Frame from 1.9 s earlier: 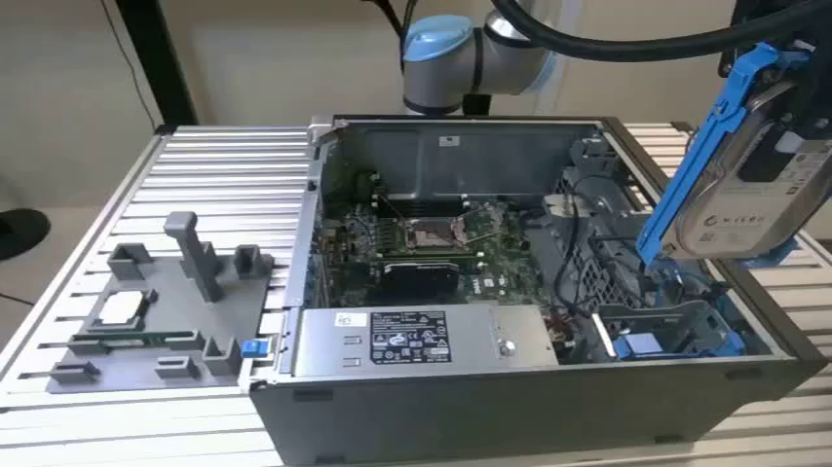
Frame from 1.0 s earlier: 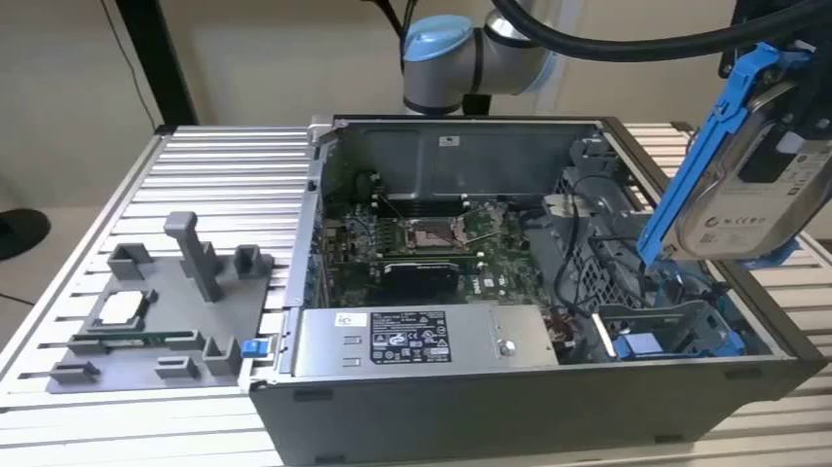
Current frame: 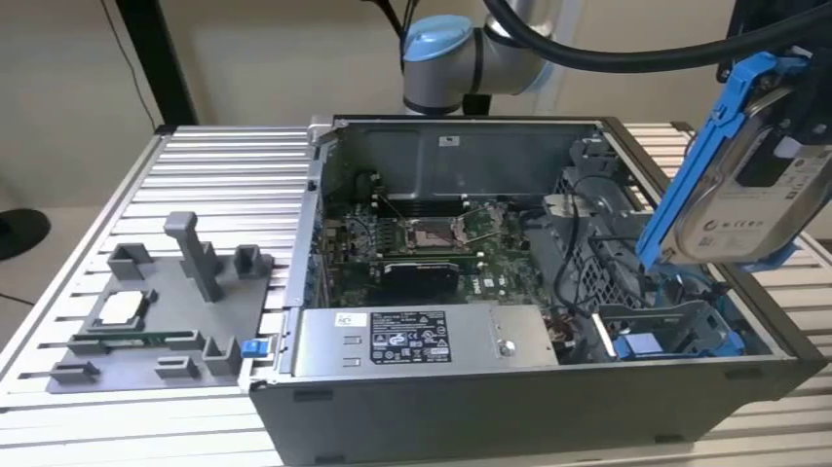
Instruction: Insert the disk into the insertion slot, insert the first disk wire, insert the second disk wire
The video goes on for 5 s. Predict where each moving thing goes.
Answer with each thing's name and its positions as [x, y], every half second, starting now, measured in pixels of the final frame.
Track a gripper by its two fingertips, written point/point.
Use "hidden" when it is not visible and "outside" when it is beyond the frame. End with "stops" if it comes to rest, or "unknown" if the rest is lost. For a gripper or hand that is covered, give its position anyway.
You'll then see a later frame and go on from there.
hard disk in blue caddy: [766, 170] [761, 179] [757, 186] [755, 190] [754, 191] [753, 193] [750, 197] [747, 202] [744, 204] [742, 208] [739, 211]
gripper: [739, 171]/[739, 171] [736, 176]/[736, 176] [732, 182]/[732, 182] [729, 186]/[729, 186] [729, 186]/[729, 186] [728, 188]/[728, 188] [726, 192]/[726, 192] [722, 197]/[722, 197] [721, 199]/[721, 199] stops

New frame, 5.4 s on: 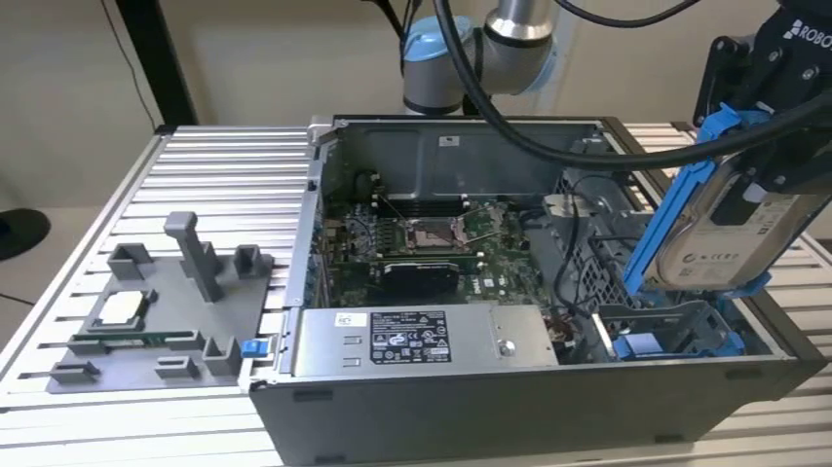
hard disk in blue caddy: [737, 214] [733, 221] [727, 229] [723, 235] [719, 238] [718, 240] [718, 240] [714, 243] [709, 247] [705, 254] [701, 261]
gripper: [715, 208]/[715, 208] [712, 217]/[712, 217] [707, 222]/[707, 222] [702, 227]/[702, 227] [699, 231]/[699, 231] [697, 232]/[697, 232] [697, 232]/[697, 232] [695, 233]/[695, 233] [690, 236]/[690, 236] [688, 241]/[688, 241] [686, 248]/[686, 248]

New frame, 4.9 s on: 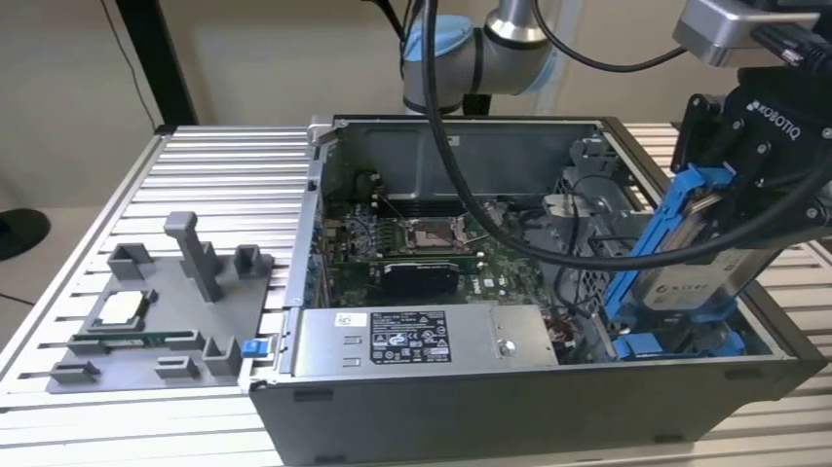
hard disk in blue caddy: [702, 259] [699, 266] [695, 273] [691, 280] [687, 287] [682, 294] [678, 300] [673, 307] [666, 318] [658, 329] [651, 340]
gripper: [687, 246]/[687, 246] [684, 253]/[684, 253] [680, 259]/[680, 259] [675, 266]/[675, 266] [670, 273]/[670, 273] [666, 281]/[666, 281] [662, 287]/[662, 287] [658, 292]/[658, 292] [642, 246]/[694, 326] [648, 233]/[703, 314] [653, 220]/[710, 300]

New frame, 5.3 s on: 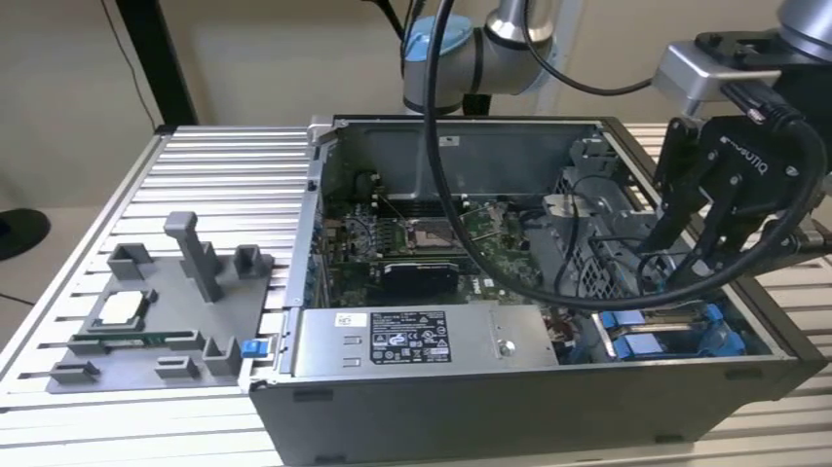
gripper: [651, 217]/[706, 296] [651, 216]/[706, 295] [649, 215]/[704, 294] [645, 215]/[698, 293] [644, 216]/[697, 294] [648, 212]/[699, 289] [645, 201]/[692, 280] [646, 193]/[689, 273] [645, 189]/[685, 269] [643, 192]/[682, 272] [640, 196]/[679, 276]

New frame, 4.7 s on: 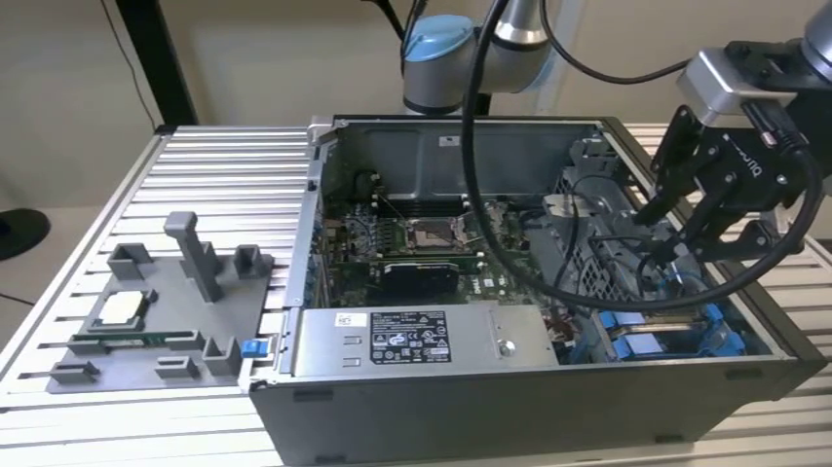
gripper: [642, 194]/[681, 274] [639, 197]/[677, 278] [639, 198]/[676, 278] [638, 199]/[676, 279] [638, 199]/[675, 279] [637, 197]/[673, 277] [636, 196]/[671, 278] [636, 196]/[671, 279] [644, 242]/[644, 242] stops

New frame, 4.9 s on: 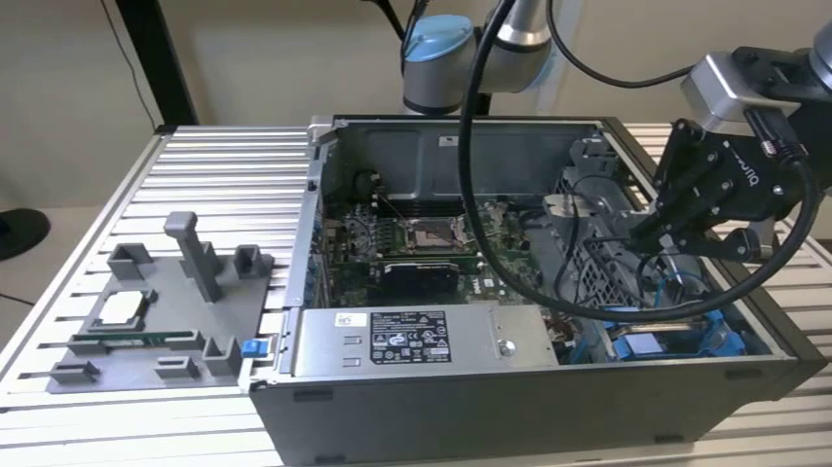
black disk cable: [610, 241] [610, 241] [611, 243] [614, 246] [618, 250] [622, 255] [624, 259] [629, 263] [637, 263] [644, 260] [649, 257]
gripper: [644, 242]/[644, 242] [644, 242]/[644, 242] [644, 244]/[644, 244] [648, 252]/[648, 252] [653, 261]/[653, 261] [658, 270]/[658, 270] [663, 279]/[663, 279] [669, 287]/[669, 287] [680, 290]/[680, 290] [691, 290]/[691, 290] [696, 291]/[696, 291]

